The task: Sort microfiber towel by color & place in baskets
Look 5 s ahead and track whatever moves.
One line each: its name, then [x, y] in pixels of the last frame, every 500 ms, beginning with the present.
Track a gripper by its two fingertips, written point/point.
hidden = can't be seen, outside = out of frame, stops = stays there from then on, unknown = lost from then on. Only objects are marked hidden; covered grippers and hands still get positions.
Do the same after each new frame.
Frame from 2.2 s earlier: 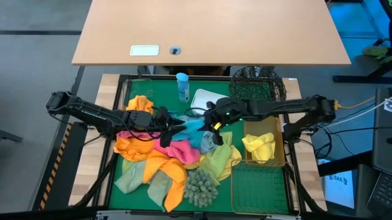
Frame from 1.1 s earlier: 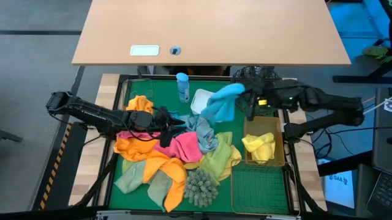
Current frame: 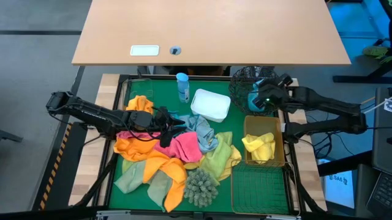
bright blue towel: [257, 98] [255, 99] [252, 100] [248, 101] stops
pink towel: [181, 148] [181, 148] [181, 148] [181, 148] [181, 148] [181, 148] [182, 148] [182, 147] [186, 144] [191, 139] [197, 129]
robot's left gripper: [185, 123]/[186, 128] [184, 129]/[185, 134] [185, 141]/[185, 146] [186, 145]/[186, 150] [186, 144]/[187, 149] [187, 140]/[187, 142] [188, 138]/[189, 143] [190, 139]/[191, 145] [191, 142]/[191, 142] [199, 135]/[199, 135] [208, 113]/[208, 113]
robot's right gripper: [264, 85]/[265, 84] [261, 89]/[264, 86] [259, 91]/[267, 84] stops

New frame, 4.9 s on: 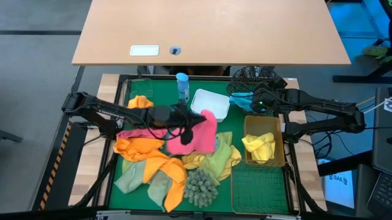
pink towel: [195, 135] [207, 107] [206, 98] [202, 84] [214, 91] [214, 84] [209, 95] [206, 103] stops
gray-blue towel: [203, 133] [211, 125] stops
robot's left gripper: [206, 118]/[206, 118] [210, 91]/[210, 91] [208, 76]/[208, 76] [209, 69]/[209, 69] [217, 71]/[217, 71] [217, 64]/[217, 64] [216, 88]/[216, 88] [210, 96]/[210, 96] [209, 96]/[209, 96] [211, 93]/[213, 96] [211, 100]/[212, 104]
robot's right gripper: [257, 92]/[266, 84] [256, 91]/[264, 84] [256, 92]/[264, 84] [241, 108]/[247, 99] [231, 115]/[235, 106] [228, 118]/[231, 109] stops

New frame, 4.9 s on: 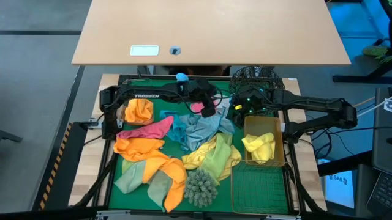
gray-blue towel: [211, 124] [211, 124] [211, 124] [211, 124] [210, 125] [210, 125] [210, 125] [210, 125] [217, 122] [229, 116] [238, 111]
robot's left gripper: [215, 95]/[216, 100] [198, 114]/[198, 118] [201, 109]/[202, 112] [208, 99]/[209, 102] [208, 103]/[208, 106] [204, 118]/[204, 121] [203, 123]/[203, 126] [184, 115]/[185, 118] [176, 120]/[177, 123] stops
robot's right gripper: [227, 118]/[230, 109] [227, 118]/[230, 109] [227, 118]/[230, 109] [227, 119]/[229, 110] [223, 131]/[223, 120] [217, 136]/[215, 126] [217, 131]/[216, 125] [216, 129]/[216, 128] [218, 122]/[218, 122] [234, 102]/[234, 102] [269, 70]/[269, 70]

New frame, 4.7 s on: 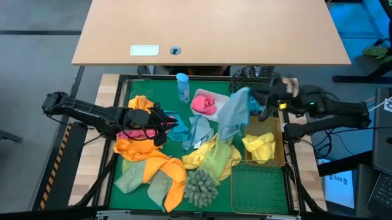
gray-blue towel: [233, 114] [242, 109] [250, 103] [258, 98] [256, 98] stops
robot's left gripper: [178, 122]/[179, 125] [178, 122]/[179, 125] [178, 122]/[179, 125] [178, 121]/[179, 124] [178, 121]/[179, 124] [176, 123]/[177, 126] [167, 139]/[168, 142] [165, 153]/[165, 156] [168, 164]/[168, 170] [170, 164]/[171, 170] [171, 166]/[171, 166]
robot's right gripper: [247, 88]/[247, 88] [282, 62]/[282, 62] [278, 72]/[278, 72] [268, 80]/[268, 80] [258, 89]/[258, 89] [253, 92]/[258, 89] [255, 93]/[263, 88] [253, 94]/[261, 89] [251, 98]/[258, 93] [251, 99]/[258, 94] [249, 103]/[254, 97]

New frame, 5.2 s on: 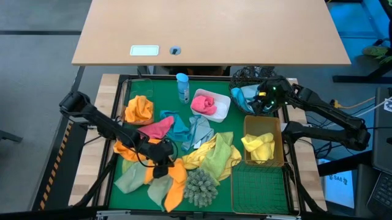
orange towel: [169, 175] [173, 163] [165, 119] [134, 96] [131, 95] [138, 97] [140, 99] stops
robot's left gripper: [174, 166]/[174, 166] [179, 148]/[179, 148] [158, 104]/[158, 104] [117, 66]/[117, 66] [120, 66]/[120, 66] [131, 77]/[131, 77] [137, 89]/[137, 89] [140, 94]/[140, 94] [138, 92]/[139, 92] [139, 89]/[143, 89] [137, 83]/[141, 84]

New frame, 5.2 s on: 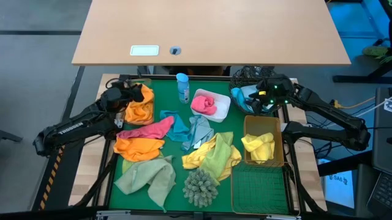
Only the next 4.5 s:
robot's left gripper: [139, 85]/[142, 85] [147, 96]/[150, 96] [132, 94]/[136, 94] [141, 114]/[143, 115] [157, 121]/[158, 124] [162, 153]/[163, 157] [166, 164]/[166, 168] [166, 165]/[166, 170] [165, 161]/[165, 167] [165, 162]/[165, 163]

